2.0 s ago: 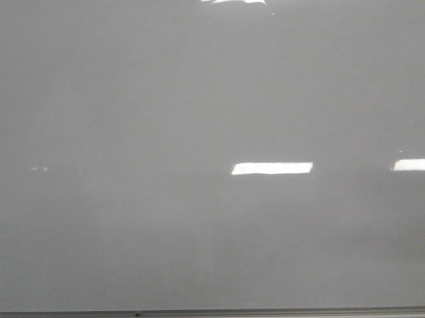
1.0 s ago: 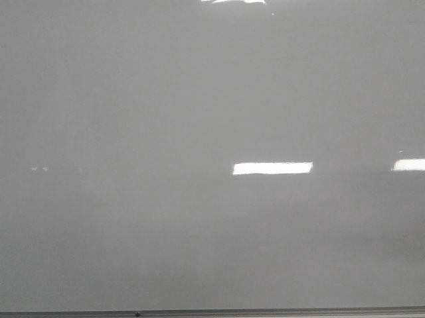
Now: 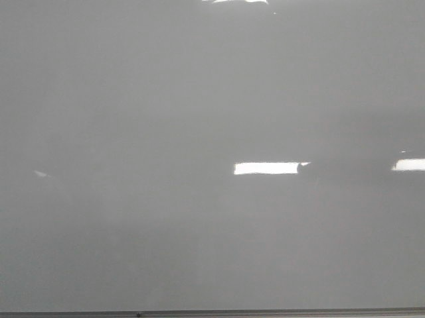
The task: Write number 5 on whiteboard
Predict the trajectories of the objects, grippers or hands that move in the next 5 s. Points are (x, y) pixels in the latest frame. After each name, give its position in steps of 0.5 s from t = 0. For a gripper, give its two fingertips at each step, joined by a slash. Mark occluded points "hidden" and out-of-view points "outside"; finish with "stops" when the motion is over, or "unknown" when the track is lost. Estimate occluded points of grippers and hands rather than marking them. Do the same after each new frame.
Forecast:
white marker with taped attachment: hidden hidden hidden hidden hidden hidden hidden hidden hidden (75, 112) (168, 122)
robot's left gripper: outside outside outside outside outside outside outside outside outside (53, 118)/(53, 125) (136, 123)/(131, 135)

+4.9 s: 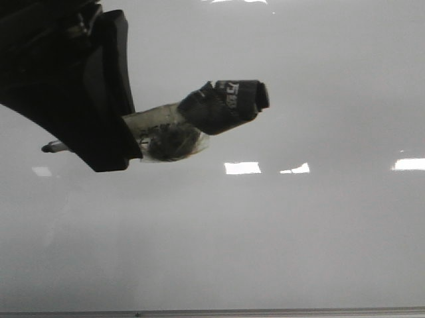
white marker with taped attachment: (165, 123) (177, 120) (185, 118) (230, 107) (333, 83) (354, 56) (326, 28) (298, 2) (288, 39) (306, 91) (273, 97)
robot's left gripper: (129, 122)/(124, 133) (150, 117)/(146, 128) (154, 117)/(150, 128) (159, 112)/(154, 126) (169, 81)/(159, 133) (151, 102)/(150, 105) stops
robot's right gripper: outside (295, 75)/(307, 59) (221, 111)/(241, 94) (227, 108)/(236, 100) (341, 105)/(347, 98) outside outside outside (300, 53)/(311, 53) (317, 94)/(330, 94) (281, 176)/(294, 174)

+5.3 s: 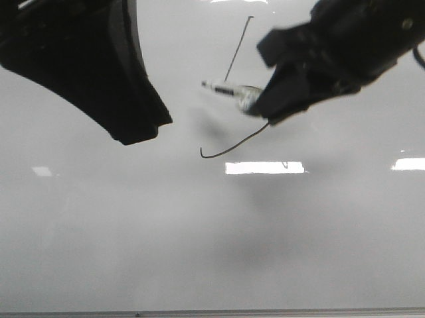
white marker with taped attachment: (247, 96) (266, 63) (308, 61) (309, 47) (284, 78) (241, 70) (240, 68) (240, 62) (161, 23) hidden hidden
robot's left gripper: (152, 104)/(152, 104) (152, 104)/(152, 104) (152, 104)/(152, 104) (154, 102)/(153, 106) outside (197, 39)/(192, 63) (199, 45)/(198, 55) (203, 43)/(202, 51) outside/(141, 1) outside outside
robot's right gripper: (267, 104)/(280, 104) (281, 72)/(294, 73) (325, 78)/(339, 81) (370, 60)/(374, 52) (342, 105)/(336, 92) (302, 90)/(299, 77) (302, 91)/(299, 77) (310, 86)/(309, 64) outside outside outside

